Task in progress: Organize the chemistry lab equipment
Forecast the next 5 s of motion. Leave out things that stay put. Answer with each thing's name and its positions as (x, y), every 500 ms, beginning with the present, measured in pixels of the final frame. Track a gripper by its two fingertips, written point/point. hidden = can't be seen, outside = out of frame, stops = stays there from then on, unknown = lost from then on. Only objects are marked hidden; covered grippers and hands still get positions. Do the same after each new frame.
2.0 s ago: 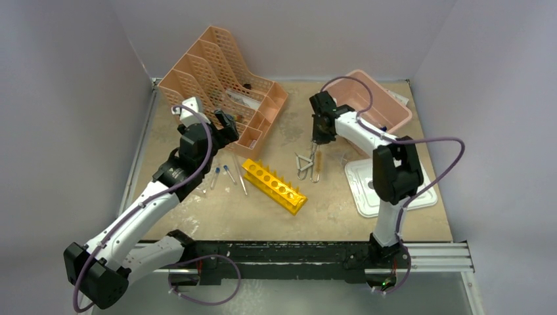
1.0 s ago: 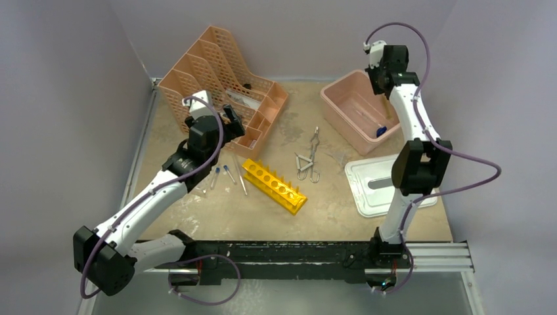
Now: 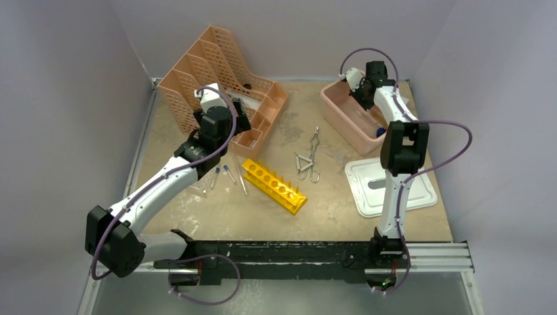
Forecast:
white clay triangle: (304, 163) (304, 163) (304, 163) (304, 163) (304, 163) (304, 163) (299, 142) (322, 104) (357, 90) hidden hidden
robot's left gripper: (219, 120)/(244, 113) (219, 118)/(244, 111) (217, 118)/(242, 112) (216, 120)/(240, 114) (213, 122)/(238, 116) (213, 123)/(238, 116) (214, 122)/(238, 116) (217, 123)/(241, 117) (231, 121)/(255, 119) (238, 109)/(262, 108) (237, 104)/(262, 103)
robot's right gripper: (364, 106)/(365, 105) (362, 104)/(368, 99) (332, 77)/(342, 73) (300, 139)/(308, 136) (303, 155)/(308, 151) (302, 160)/(305, 157) (302, 146)/(302, 146) (320, 92)/(321, 91) (369, 87)/(370, 87) (351, 111)/(352, 111) (347, 115)/(350, 115)

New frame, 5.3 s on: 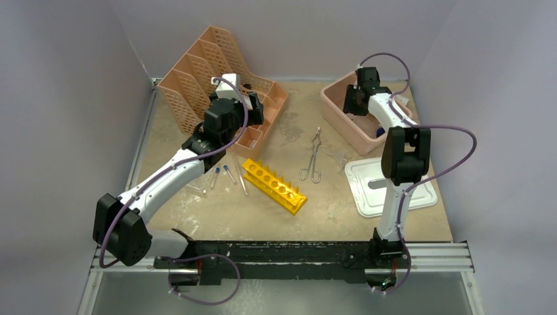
metal crucible tongs: (312, 157) (312, 157) (312, 157) (312, 157) (313, 157) (313, 157) (314, 151) (314, 146) (312, 145) (311, 143) (311, 136)
robot's left gripper: (237, 105)/(262, 105) (238, 105)/(262, 105) (237, 106)/(261, 106) (234, 107)/(259, 106) (234, 108)/(259, 107) (234, 110)/(259, 109) (245, 112)/(268, 112) (285, 126)/(303, 128) (303, 128)/(315, 129) (314, 126)/(314, 126) (307, 112)/(308, 112)
robot's right gripper: (345, 112)/(354, 113) (339, 88)/(349, 89) (314, 116)/(324, 116) (311, 126)/(322, 126) (313, 127)/(320, 128) (315, 126)/(315, 126) (311, 122)/(311, 122) (314, 106)/(314, 106) (314, 105)/(314, 105) (312, 105)/(312, 105) (309, 106)/(325, 104)

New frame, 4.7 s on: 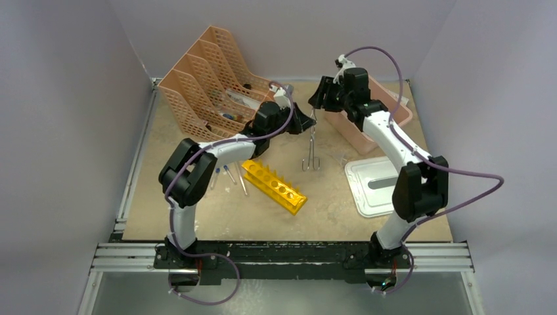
metal crucible tongs: (312, 141) (310, 133) (308, 124) (310, 112) (343, 77) (369, 87) (367, 103) (368, 108) (368, 113) stops
robot's left gripper: (314, 121)/(315, 121) (301, 110)/(302, 110) (302, 105)/(303, 105) (289, 103)/(303, 99) (265, 83)/(281, 83) (259, 103)/(277, 104) (262, 104)/(279, 104) stops
robot's right gripper: (309, 101)/(321, 102) (307, 119)/(322, 116) (298, 130)/(302, 129) (300, 122)/(302, 121) (342, 80)/(344, 79) (367, 99)/(369, 97) (364, 109)/(366, 107) (366, 116)/(368, 115) (369, 118)/(372, 116) (368, 118)/(377, 113) (371, 86)/(385, 82)

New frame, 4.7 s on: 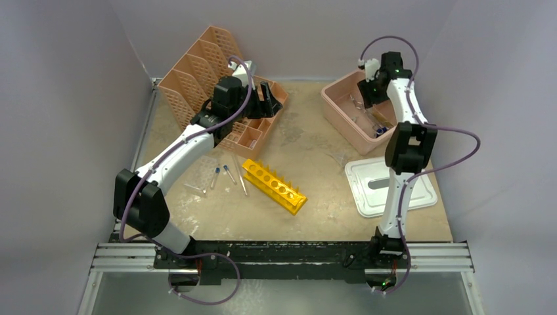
clear funnel: (339, 157) (339, 157) (339, 157) (339, 157) (339, 158) (331, 151) (332, 114) (341, 113) (351, 113) stops
robot's left gripper: (265, 106)/(281, 105) (260, 108)/(277, 107) (231, 105)/(251, 102) (220, 108)/(241, 103) (220, 109)/(240, 104) (220, 109)/(240, 104) (223, 110)/(243, 105) (226, 111)/(246, 107) (227, 112)/(248, 108) (228, 113)/(248, 109) (222, 122)/(242, 117)
robot's right gripper: (366, 107)/(377, 102) (354, 89)/(367, 83) (316, 133)/(325, 124) (325, 150)/(330, 143) (327, 157)/(330, 152) (320, 145)/(320, 145) (322, 92)/(322, 92) (355, 91)/(355, 91) (346, 106)/(346, 106) (341, 103)/(348, 101) (343, 85)/(353, 85)

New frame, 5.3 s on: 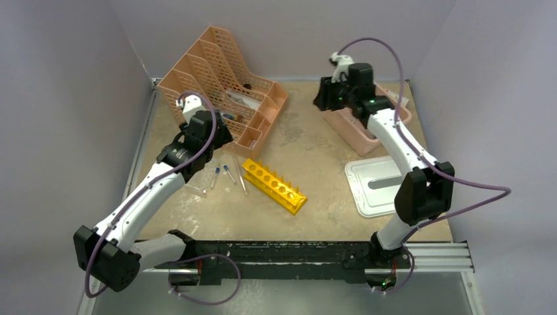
yellow test tube rack: (274, 185) (274, 185) (276, 184) (281, 178) (287, 173) stops
clear glass test tube: (240, 176) (240, 176) (240, 176) (240, 176) (240, 176) (240, 176) (240, 176) (241, 174) (243, 171) (250, 163) (258, 158)
robot's left gripper: (207, 137)/(225, 130) (198, 163)/(215, 155) (195, 177)/(212, 168) (209, 175)/(226, 168) (223, 177)/(235, 172) (234, 169)/(242, 166) (239, 169)/(246, 167) (240, 171)/(244, 169) (241, 164)/(245, 163) (249, 150)/(254, 151) (261, 150)/(265, 152)
robot's right gripper: (314, 102)/(325, 99) (270, 157)/(282, 146) (257, 215)/(266, 205) (269, 205)/(284, 199) (289, 195)/(302, 192) (291, 193)/(300, 190) (285, 200)/(292, 195) (283, 202)/(289, 195) (277, 193)/(285, 186) (268, 131)/(282, 129) (266, 128)/(279, 129)

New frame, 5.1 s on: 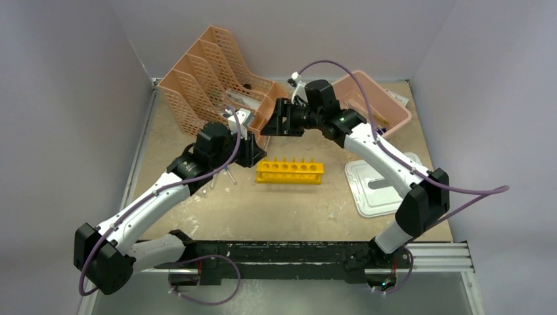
clear glass test tube: (260, 157) (261, 157) (259, 160) (273, 146) (277, 145) (267, 158) (266, 162) (264, 166) stops
robot's left gripper: (262, 151)/(266, 153) (263, 151)/(266, 153) (261, 151)/(265, 153) (245, 142)/(260, 145) (210, 134)/(227, 130) (189, 133)/(207, 125) (196, 141)/(212, 133) (199, 146)/(215, 138) (200, 148)/(217, 140) (209, 159)/(228, 151) (220, 167)/(229, 163)
robot's right gripper: (262, 132)/(275, 132) (264, 132)/(269, 133) (261, 137)/(265, 138) (272, 125)/(276, 125) (273, 125)/(277, 123) (263, 140)/(266, 137) (261, 143)/(264, 140) (260, 152)/(263, 149) (260, 156)/(263, 153) (258, 153)/(271, 142) (267, 157)/(279, 147)

